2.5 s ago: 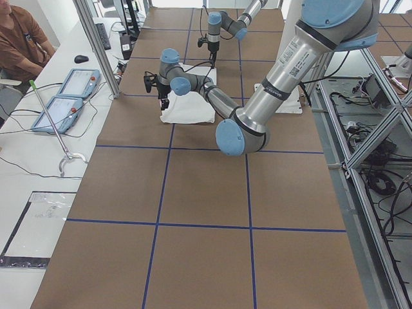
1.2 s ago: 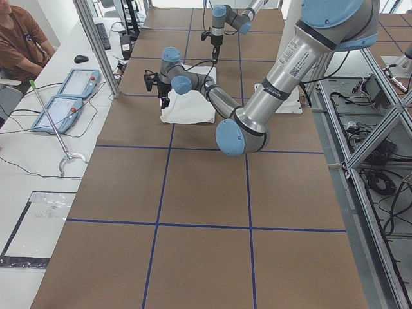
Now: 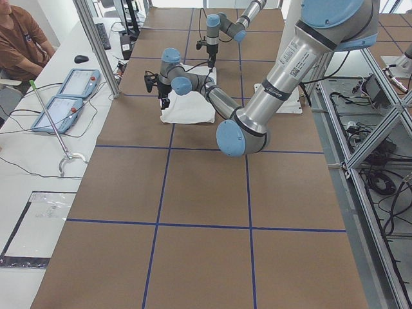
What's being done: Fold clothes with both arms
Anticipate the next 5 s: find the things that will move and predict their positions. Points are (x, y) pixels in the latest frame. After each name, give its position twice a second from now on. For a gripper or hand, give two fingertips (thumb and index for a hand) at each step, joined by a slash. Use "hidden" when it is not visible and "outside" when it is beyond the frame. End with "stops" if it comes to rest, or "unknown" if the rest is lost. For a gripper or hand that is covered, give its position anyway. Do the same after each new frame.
white cloth: (189, 94) (189, 94) (189, 94) (189, 94) (189, 94) (189, 94) (189, 94) (201, 86) (214, 77) (226, 69) (228, 68)
hand on the left: (45, 68)/(47, 73) (45, 68)/(47, 73) (45, 68)/(47, 73) (45, 68)/(47, 73) (45, 68)/(47, 73) (45, 68)/(47, 73) (45, 68)/(47, 73) (39, 56)/(41, 60) (32, 42)/(35, 46) (25, 29)/(29, 33) (23, 31)/(27, 34)
robot's right gripper: (211, 73)/(213, 68) (211, 62)/(212, 62) (213, 62)/(214, 61) (212, 68)/(215, 63) (212, 71)/(215, 65) (212, 71)/(214, 68) (212, 69)/(212, 68) (214, 58)/(214, 58) (232, 50)/(232, 49) (258, 52)/(258, 52) (261, 59)/(262, 54)

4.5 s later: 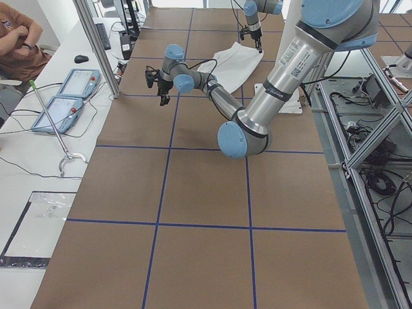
white cloth: (227, 68) (228, 68) (229, 69) (229, 69) (229, 69) (229, 69) (229, 69) (229, 69) (227, 70) (225, 71) (210, 81)
hand on the left: (24, 28)/(28, 32) (23, 31)/(27, 34) (22, 35)/(26, 37) (19, 40)/(23, 43) (15, 47)/(19, 50) (13, 52)/(17, 55) stops
hand on the right: (15, 52)/(12, 55) (11, 54)/(8, 57) (7, 56)/(3, 60) (6, 58)/(2, 61) (8, 60)/(4, 62) stops
robot's left gripper: (162, 106)/(159, 96) (164, 105)/(161, 95) (186, 102)/(183, 90) (214, 95)/(209, 83) (219, 100)/(215, 89) (223, 100)/(219, 89) (226, 100)/(222, 88) (227, 97)/(224, 91) (228, 92)/(228, 91) (210, 95)/(210, 94) (181, 105)/(181, 104)
robot's right gripper: (259, 53)/(259, 52) (260, 59)/(261, 54) (233, 53)/(238, 48) (215, 45)/(220, 42) (214, 44)/(219, 41) (214, 44)/(219, 41) (214, 44)/(219, 41) (214, 44)/(219, 41) (214, 44)/(219, 41) (213, 44)/(218, 41) (210, 46)/(215, 43)

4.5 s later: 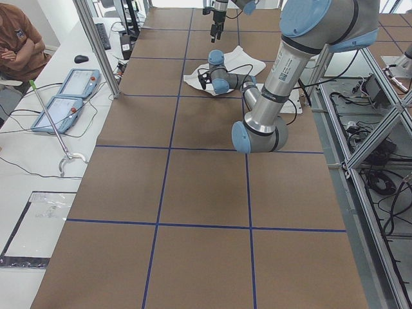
white cloth: (225, 71) (209, 81) (193, 91) (184, 96) (181, 96) stops
hand on the left: (12, 53)/(16, 57) (12, 53)/(16, 57) (12, 53)/(16, 57) (12, 53)/(16, 57) (13, 53)/(17, 57) (13, 57)/(16, 61) (14, 63)/(15, 69) (15, 69)/(13, 76) (16, 72)/(13, 79) stops
hand on the right: (8, 61)/(4, 64) (8, 61)/(4, 64) (8, 62)/(4, 64) (9, 62)/(5, 65) (9, 62)/(5, 65) (15, 62)/(13, 64) (25, 60)/(27, 63) (36, 59)/(40, 62) (39, 60)/(45, 63) (39, 63)/(44, 66) (39, 63)/(44, 66)
robot's left gripper: (207, 96)/(207, 95) (180, 106)/(179, 105) (157, 106)/(157, 106) (147, 99)/(147, 98) (143, 96)/(143, 95) (141, 100)/(141, 88) (150, 106)/(150, 93) (170, 113)/(170, 98) (182, 109)/(182, 94) (184, 109)/(184, 93) (187, 109)/(187, 94)
robot's right gripper: (213, 44)/(218, 41) (209, 46)/(214, 43) (208, 47)/(213, 44) (207, 47)/(212, 44) (205, 46)/(211, 43) (204, 47)/(209, 44) (202, 52)/(206, 48) (201, 68)/(204, 61) (203, 84)/(205, 75) (211, 89)/(212, 79) (213, 89)/(213, 79)

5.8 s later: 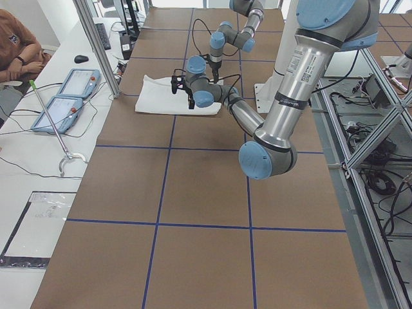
robot's left gripper: (190, 108)/(190, 93) (193, 105)/(193, 90) (195, 105)/(194, 90) (212, 109)/(209, 96) (217, 114)/(213, 102) (217, 116)/(213, 104) (216, 113)/(214, 108) (215, 110)/(215, 109) stops
robot's right gripper: (215, 84)/(214, 74) (218, 75)/(216, 65) (214, 71)/(212, 61) (214, 67)/(213, 58) (214, 66)/(212, 58) (213, 66)/(212, 58) (213, 66)/(212, 58) (213, 65)/(212, 58) (215, 69)/(219, 62) (215, 77)/(224, 71) (217, 82)/(226, 76)

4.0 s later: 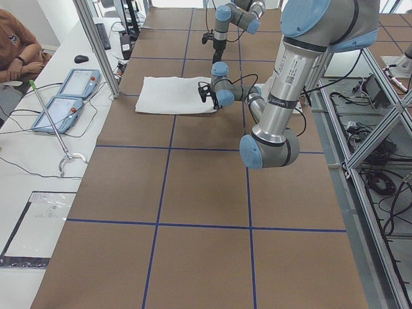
white cloth: (180, 96) (180, 96) (180, 95) (180, 95) (180, 95) (180, 95) (180, 95) (180, 95) (186, 96) (194, 96) (208, 96)
robot's left gripper: (215, 109)/(215, 108) (215, 108)/(215, 108) (216, 108)/(215, 107) (216, 107)/(215, 106) (216, 107)/(215, 106) (216, 107)/(215, 106) (216, 107)/(215, 106) (216, 107)/(215, 106) (217, 104)/(217, 103) (236, 93)/(235, 92) (249, 90)/(248, 89)
robot's right gripper: (215, 69)/(219, 62) (215, 77)/(224, 71) (217, 82)/(226, 76) (218, 84)/(226, 77) (218, 87)/(227, 80) (218, 89)/(226, 82) (219, 87)/(224, 84) (221, 85)/(222, 84) (222, 81)/(223, 80) (235, 77)/(235, 76) (247, 69)/(247, 68)

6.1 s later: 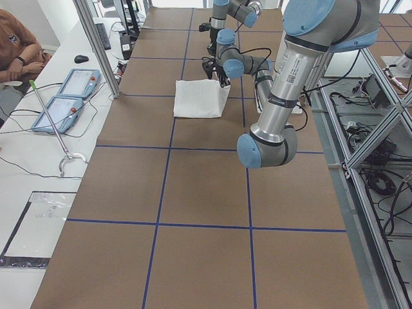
white cloth: (202, 96) (199, 97) (196, 99) (195, 99) stops
robot's left gripper: (219, 88)/(219, 87) (205, 95)/(205, 94) (197, 97)/(196, 96) (189, 98)/(189, 97) (186, 101)/(182, 93) (184, 103)/(178, 91) (179, 106)/(174, 94) stops
robot's right gripper: (211, 63)/(211, 63) (199, 67)/(200, 67) (194, 72)/(195, 72) (192, 73)/(192, 73) (187, 73)/(193, 70) (185, 73)/(195, 69) (182, 79)/(190, 74) (180, 85)/(188, 80) (183, 88)/(188, 84) (186, 86)/(186, 86) (185, 82)/(185, 82)

